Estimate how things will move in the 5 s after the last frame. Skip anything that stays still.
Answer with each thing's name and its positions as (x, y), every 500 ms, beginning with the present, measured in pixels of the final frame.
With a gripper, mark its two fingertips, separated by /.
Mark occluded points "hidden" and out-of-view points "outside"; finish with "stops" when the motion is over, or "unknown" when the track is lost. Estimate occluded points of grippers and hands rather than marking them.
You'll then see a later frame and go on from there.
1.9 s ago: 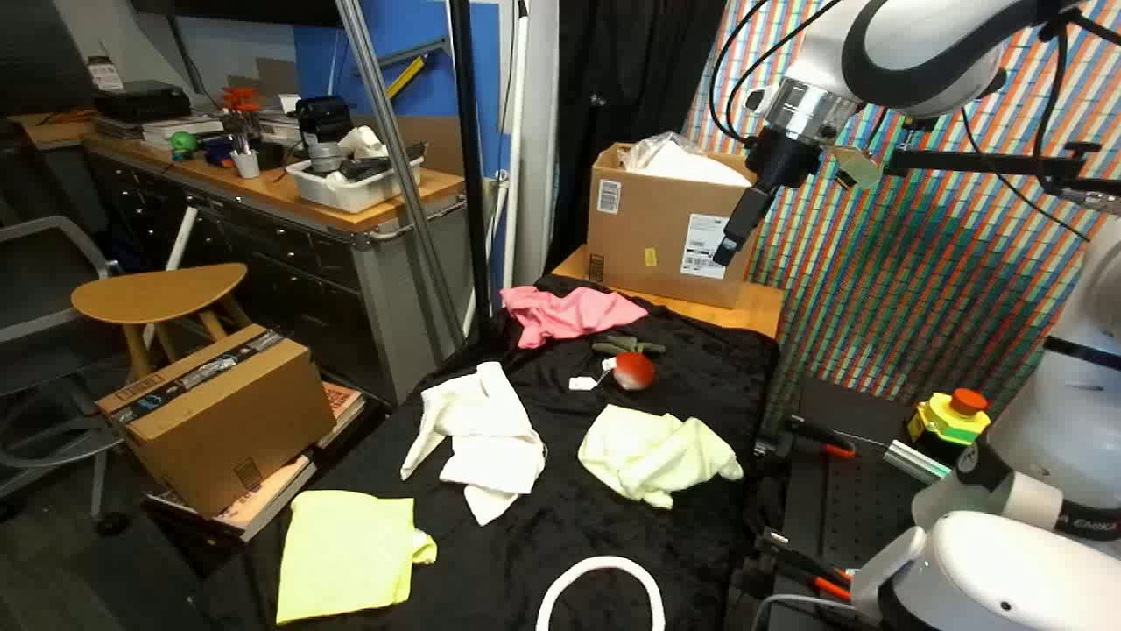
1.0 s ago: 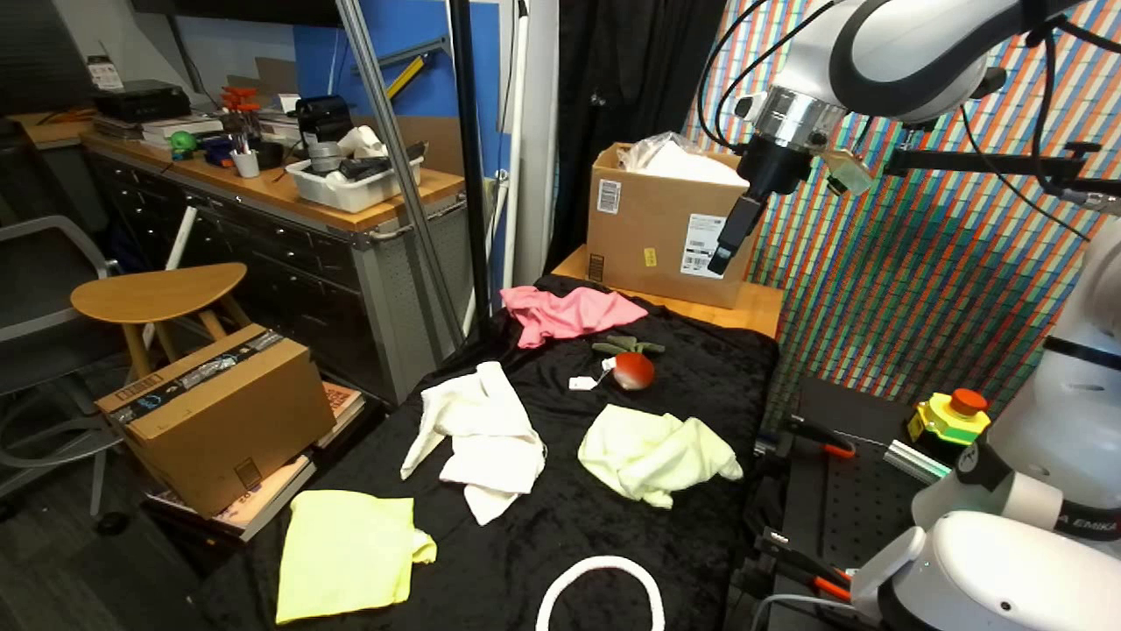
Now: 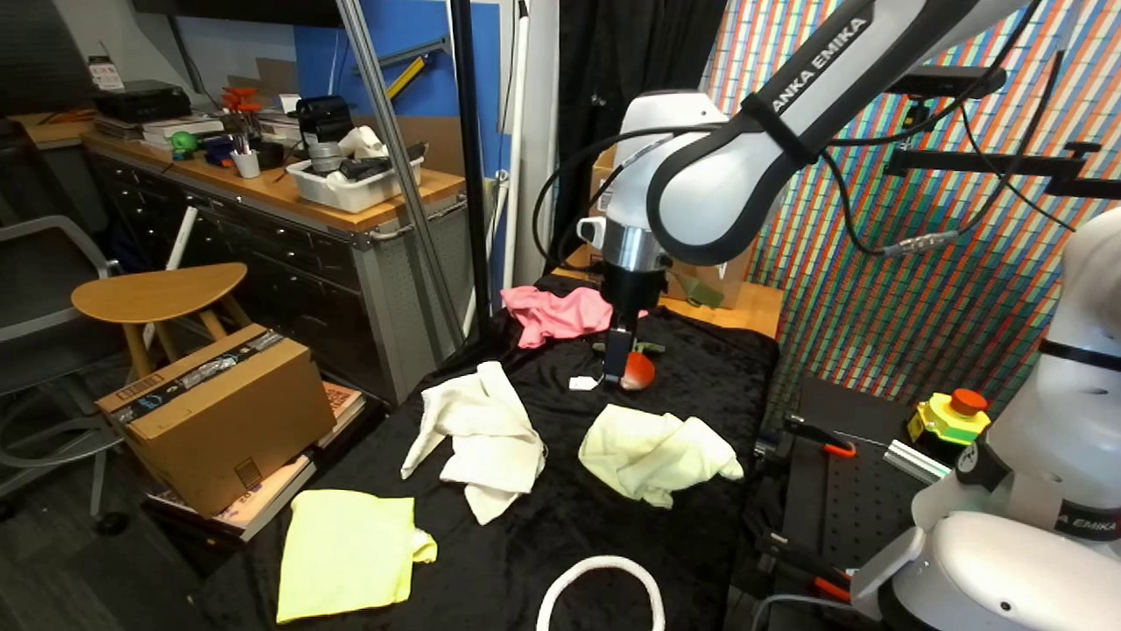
gripper: (617, 355)/(610, 389) (609, 415)/(607, 454) (608, 463)/(614, 509) (594, 512)/(612, 571) (570, 584)/outside (539, 620)/outside (539, 622)/outside outside outside outside outside

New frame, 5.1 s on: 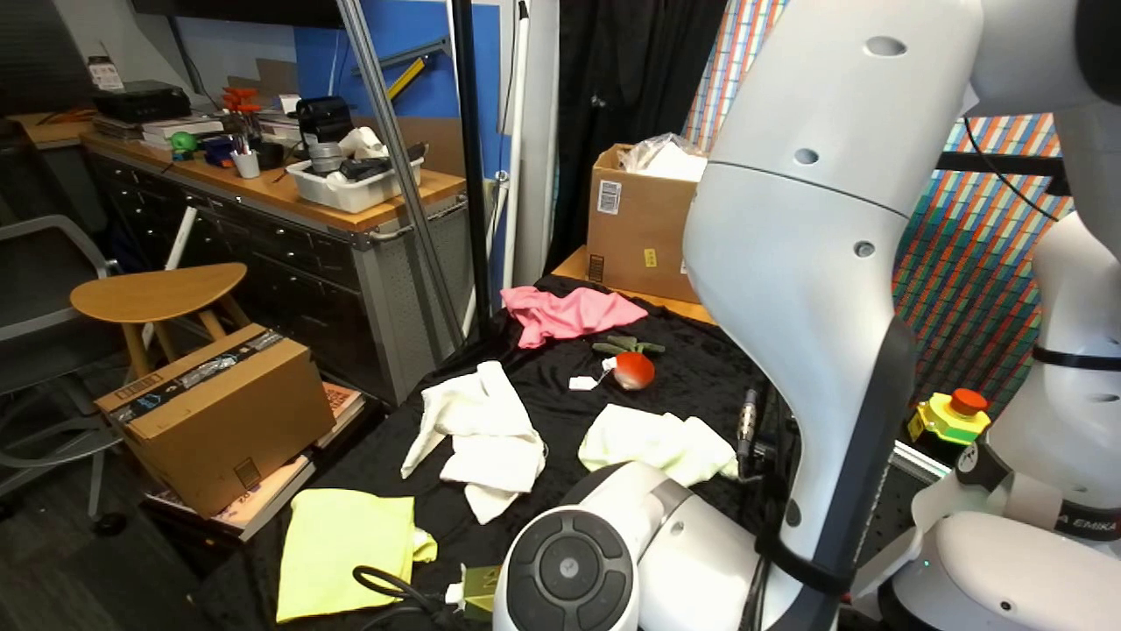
white rope: hidden hidden hidden hidden hidden (606, 588) (616, 555) (621, 495) (626, 425) (651, 363) (656, 355)
gripper: outside outside outside outside outside (491, 587)/(499, 593) (527, 476)/(532, 483) (582, 365)/(583, 373) (632, 254)/(631, 258) (667, 171)/(664, 173) (678, 174)/(675, 176)

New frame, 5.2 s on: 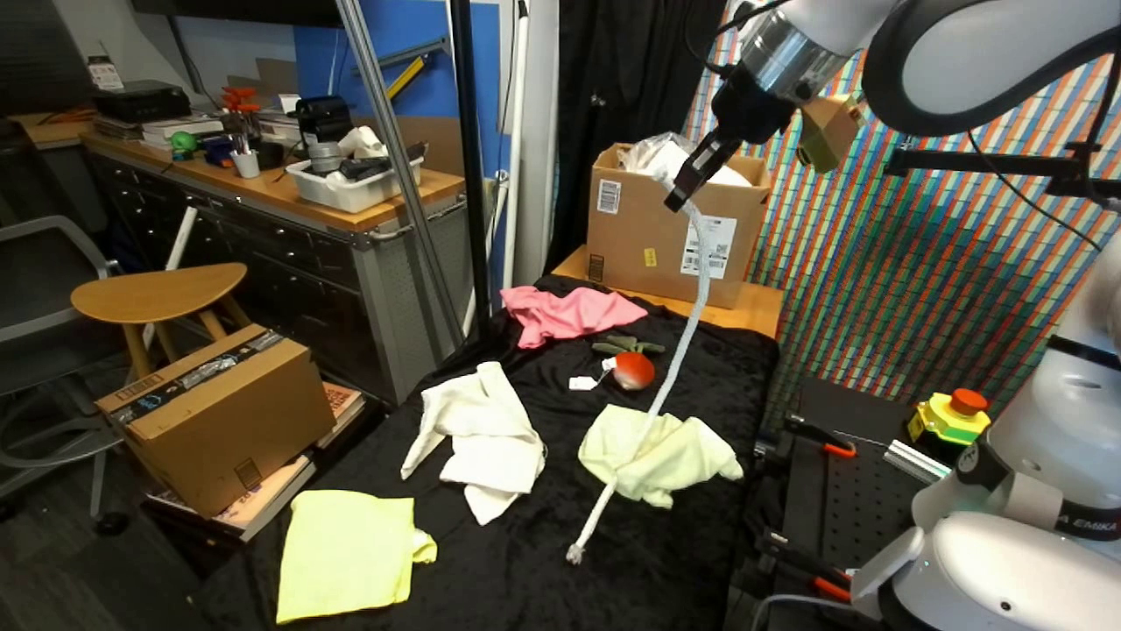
white rope: (655, 363) (666, 415) (655, 438) (644, 460) (631, 470) stops
gripper: (673, 204)/(670, 207) (663, 312)/(662, 317) (657, 391)/(658, 397) (609, 425)/(610, 432) (573, 439)/(573, 445) (581, 435)/(580, 440) (585, 412)/(576, 435) (557, 399)/(541, 442) (527, 433)/(520, 489) (465, 438)/(472, 507) (374, 473)/(374, 552)

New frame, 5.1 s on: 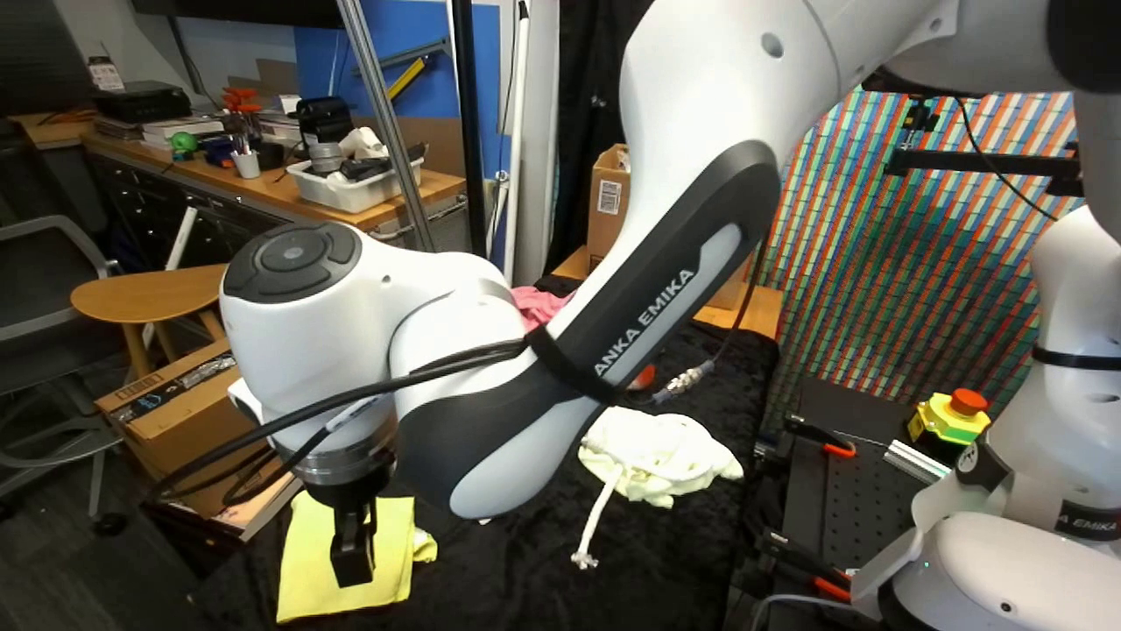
gripper: (366, 479)/(364, 560) (354, 514)/(343, 591) (358, 527)/(341, 601) (353, 529)/(335, 603) (354, 525)/(334, 597) (359, 522)/(339, 592) (356, 534)/(342, 580) (348, 546)/(344, 559) (349, 547)/(345, 559) (364, 548)/(361, 559) (338, 554)/(335, 566)

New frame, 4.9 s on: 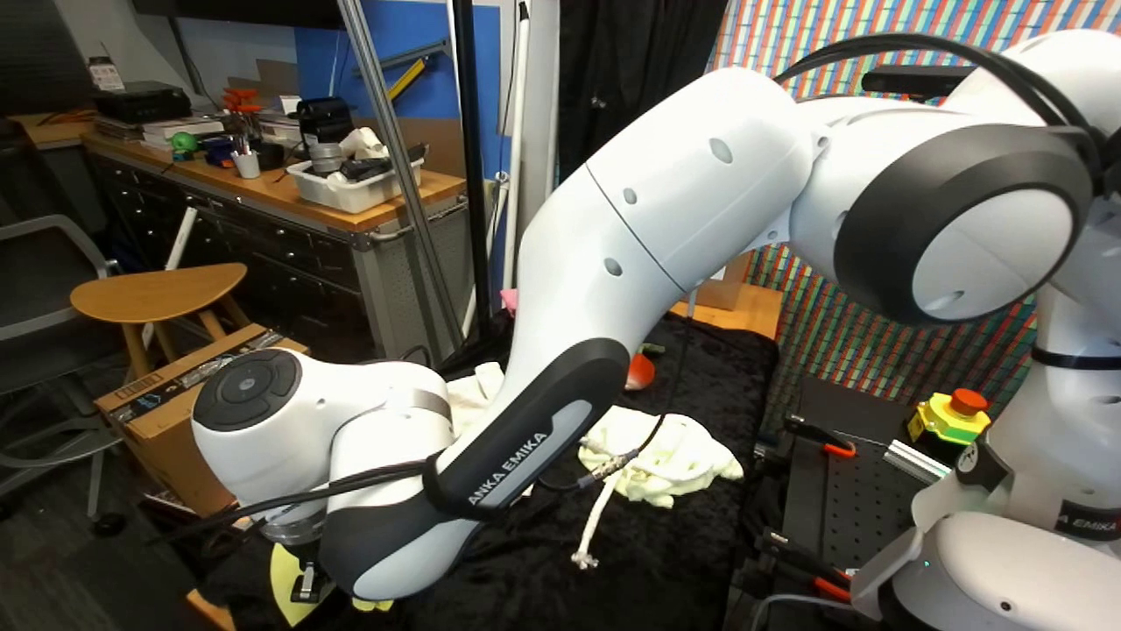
gripper: (344, 553)/(341, 564) (326, 559)/(323, 571) (339, 537)/(325, 577) (342, 518)/(316, 591) (351, 519)/(327, 592) (374, 514)/(353, 585) (389, 508)/(369, 579) (394, 511)/(376, 583) (394, 512)/(376, 584) (391, 527)/(376, 588) (391, 545)/(380, 589)

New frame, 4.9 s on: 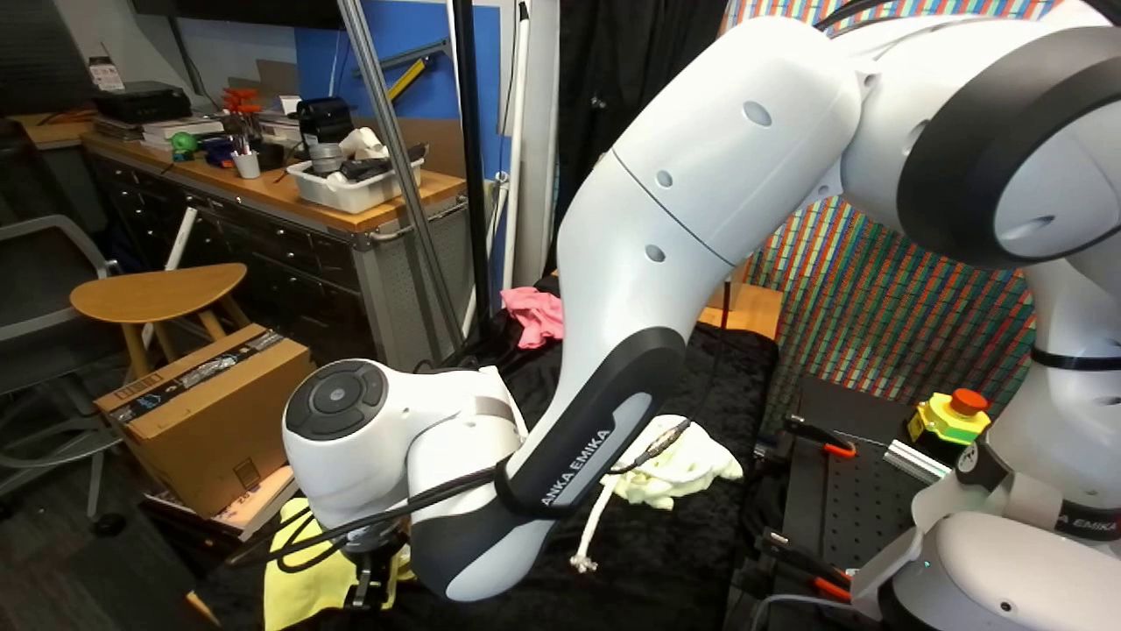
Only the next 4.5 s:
bright yellow cloth: (336, 563) (335, 561) (353, 540) (372, 517) (401, 489) (495, 426) (583, 376) (628, 407) (639, 434) (636, 439)
gripper: (392, 539)/(378, 595) (385, 558)/(382, 570) (383, 559)/(382, 563) (376, 527)/(374, 531) (418, 433)/(416, 437) (510, 339)/(509, 342) (602, 330)/(600, 333) (644, 361)/(643, 364) (661, 395)/(659, 397) (654, 385)/(643, 408)

